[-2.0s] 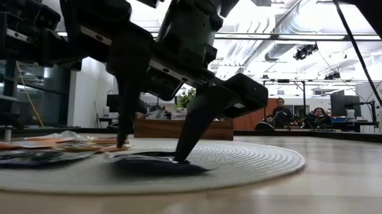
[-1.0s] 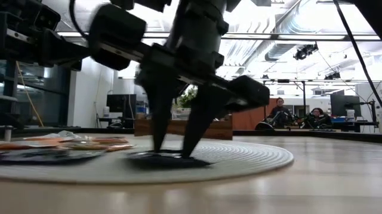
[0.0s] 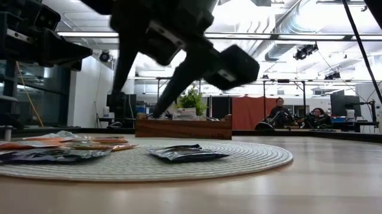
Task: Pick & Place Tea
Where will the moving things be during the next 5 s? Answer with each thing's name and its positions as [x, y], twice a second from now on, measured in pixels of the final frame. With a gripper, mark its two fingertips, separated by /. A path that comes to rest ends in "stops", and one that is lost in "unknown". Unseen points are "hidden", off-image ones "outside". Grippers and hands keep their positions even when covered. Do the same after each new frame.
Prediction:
dark purple foil tea packet: [188, 153] [205, 152] [221, 152] [241, 149] [254, 146] [254, 146] [253, 146] [239, 146] [229, 146] [231, 145] [231, 143]
dark green foil tea packet: [55, 156] [61, 156] [67, 157] [109, 156] [155, 155] [155, 155] [155, 155] [140, 155] [127, 155] stops
yellow tea packet: [100, 146] [103, 146] [107, 146] [122, 146] [138, 146] [138, 146] [138, 146] [126, 146] [115, 146] stops
orange tea packet: [108, 140] [108, 140] [108, 140] [109, 141] [109, 141] [109, 141] [109, 141] [101, 141] [94, 141] stops
orange and white tea packets: [42, 141] [41, 141] [40, 142] [44, 143] [49, 144] [49, 144] [49, 144] [40, 144] [31, 144] stops
round woven placemat: [131, 159] [135, 158] [139, 158] [151, 155] [163, 153] [163, 153] [163, 153] [149, 153] [136, 153] stops
robot's right gripper: [115, 99]/[152, 118] [149, 147]/[183, 157] [180, 166]/[210, 170] [225, 159]/[246, 155] [240, 142]/[259, 138] [259, 129]/[275, 123] [248, 150]/[269, 145] [236, 168]/[262, 164] [227, 170]/[253, 167] [233, 170]/[248, 168] [239, 168]/[240, 168]

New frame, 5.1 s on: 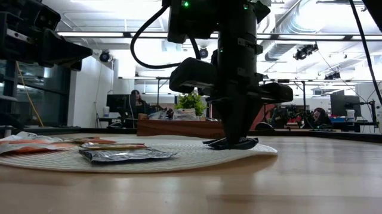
dark purple foil tea packet: [231, 143] [208, 124] [174, 95] [158, 91] [154, 102] [152, 110] [154, 111] [156, 113] [158, 115] stops
robot's right gripper: [238, 165]/[239, 165] [209, 126]/[209, 126] [169, 88]/[169, 88] [155, 85]/[155, 85] [150, 99]/[150, 99] [154, 111]/[154, 111] [157, 113]/[157, 113] [154, 117]/[154, 117] [159, 117]/[160, 117] [161, 115]/[161, 115] [157, 117]/[160, 118]

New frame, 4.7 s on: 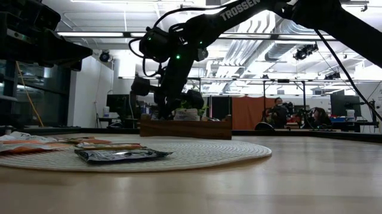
dark purple foil tea packet: [158, 116] [158, 116] [157, 116] [151, 115] stops
wooden tea box: [186, 128] [186, 128] [185, 128] [178, 128] stops
robot's right gripper: [159, 117]/[160, 117] [155, 118]/[160, 119] [151, 116]/[161, 118] [147, 107]/[157, 110] [147, 107]/[158, 110] [146, 110]/[157, 112] [132, 88]/[142, 94] [126, 76]/[126, 85] [106, 100]/[110, 105] [90, 117]/[97, 120] [92, 137]/[99, 135]

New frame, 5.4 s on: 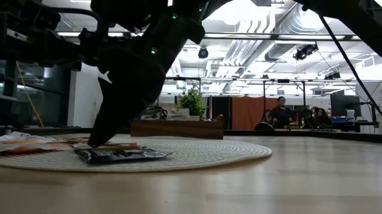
yellow tea packet: [107, 146] [107, 145] [106, 145] [106, 144] [105, 142] [107, 131] [110, 115] [153, 95] [183, 98] [204, 102] [207, 107]
orange tea packet: [88, 141] [88, 141] [87, 141] [87, 141] [87, 141] [92, 140] [100, 140] stops
orange and white tea packets: [25, 144] [25, 144] [25, 144] [25, 144] [25, 144] [30, 143] [38, 141] stops
robot's right gripper: [90, 144]/[97, 141] [80, 140]/[93, 140] [83, 145]/[94, 142] [85, 152]/[96, 148] [89, 152]/[95, 150] [91, 149]/[92, 148] [93, 116]/[93, 116] [146, 97]/[146, 97] [178, 100]/[178, 100] [199, 105]/[199, 105] [202, 107]/[202, 107]

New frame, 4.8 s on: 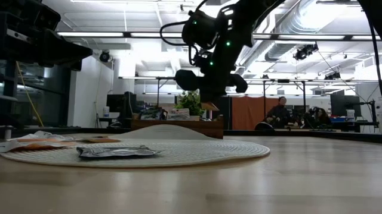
yellow tea packet: [207, 106] [207, 109] [207, 112] [207, 115] [206, 118] stops
robot's right gripper: [201, 107]/[202, 107] [202, 110]/[202, 110] [200, 118]/[200, 118] [199, 117]/[202, 117] [197, 116]/[205, 116] [195, 114]/[202, 114] [195, 111]/[202, 111] [195, 106]/[203, 106] [190, 110]/[192, 110] [151, 88]/[151, 88] [114, 89]/[118, 92]

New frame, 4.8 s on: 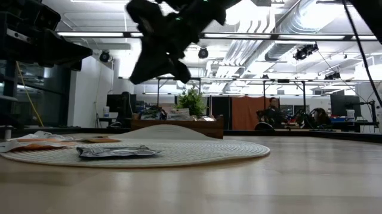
dark green foil tea packet: [118, 152] [118, 152] [118, 152] [118, 152] [118, 152] [118, 152] [115, 152] [108, 153] [103, 155] [100, 156] [100, 156]
orange tea packet: [100, 140] [100, 140] [100, 140] [100, 140] [100, 140] [100, 140] [97, 140] [93, 139] [98, 134] [112, 124] [135, 114]
orange and white tea packets: [38, 141] [38, 141] [38, 141] [38, 141] [38, 141] [38, 141] [34, 142] [27, 142] [21, 143] stops
round woven placemat: [135, 149] [135, 149] [135, 149] [135, 149] [135, 149] [135, 149] [133, 150] [128, 152] [126, 154] stops
robot's right gripper: [130, 81]/[132, 83] [90, 95]/[102, 102] [90, 122]/[114, 125] [80, 120]/[106, 123] [81, 130]/[107, 130] [83, 133]/[109, 133] [81, 144]/[108, 144] [89, 150]/[106, 150] [97, 145]/[98, 145] [106, 119]/[106, 119] [131, 113]/[131, 113]

